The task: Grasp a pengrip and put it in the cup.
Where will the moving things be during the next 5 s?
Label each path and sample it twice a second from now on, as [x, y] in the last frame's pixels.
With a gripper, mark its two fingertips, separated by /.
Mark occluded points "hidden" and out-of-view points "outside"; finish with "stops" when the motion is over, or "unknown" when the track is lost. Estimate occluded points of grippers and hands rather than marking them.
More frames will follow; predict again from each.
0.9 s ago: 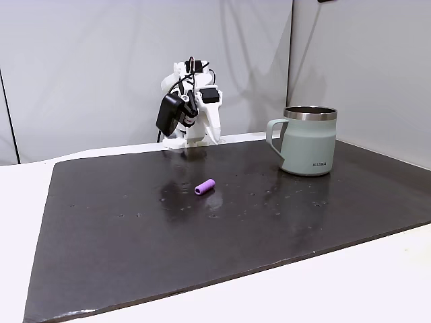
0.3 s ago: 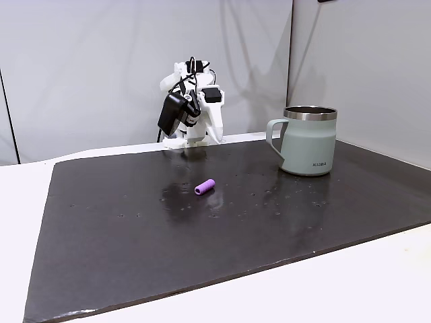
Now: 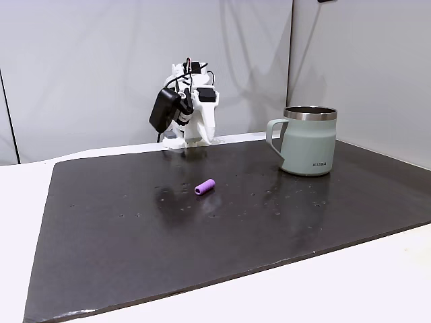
purple pen grip: [205, 187] [205, 187] [205, 187] [205, 187] [205, 187] [205, 187] [205, 187] [205, 187] [206, 184] [213, 168] [220, 153]
white robot gripper: [209, 144]/[211, 141] [190, 142]/[193, 140] [176, 142]/[178, 141] [174, 151]/[176, 150] [186, 156]/[189, 155] [194, 168]/[197, 168] [198, 173]/[201, 172] [200, 177]/[206, 175] [200, 183]/[212, 185] [209, 167]/[219, 169] [218, 151]/[225, 153]

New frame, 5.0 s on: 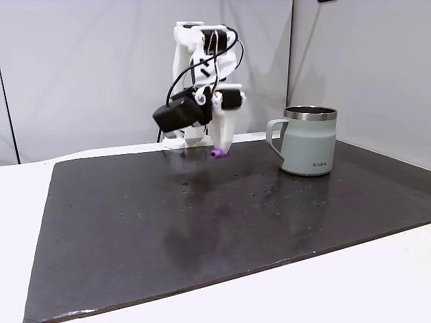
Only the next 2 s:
purple pen grip: [220, 153] [261, 117] [301, 82] [310, 88] [317, 93]
white robot gripper: [218, 151]/[225, 153] [257, 117]/[265, 116] [296, 82]/[304, 80] [306, 86]/[317, 81] [315, 90]/[327, 82]

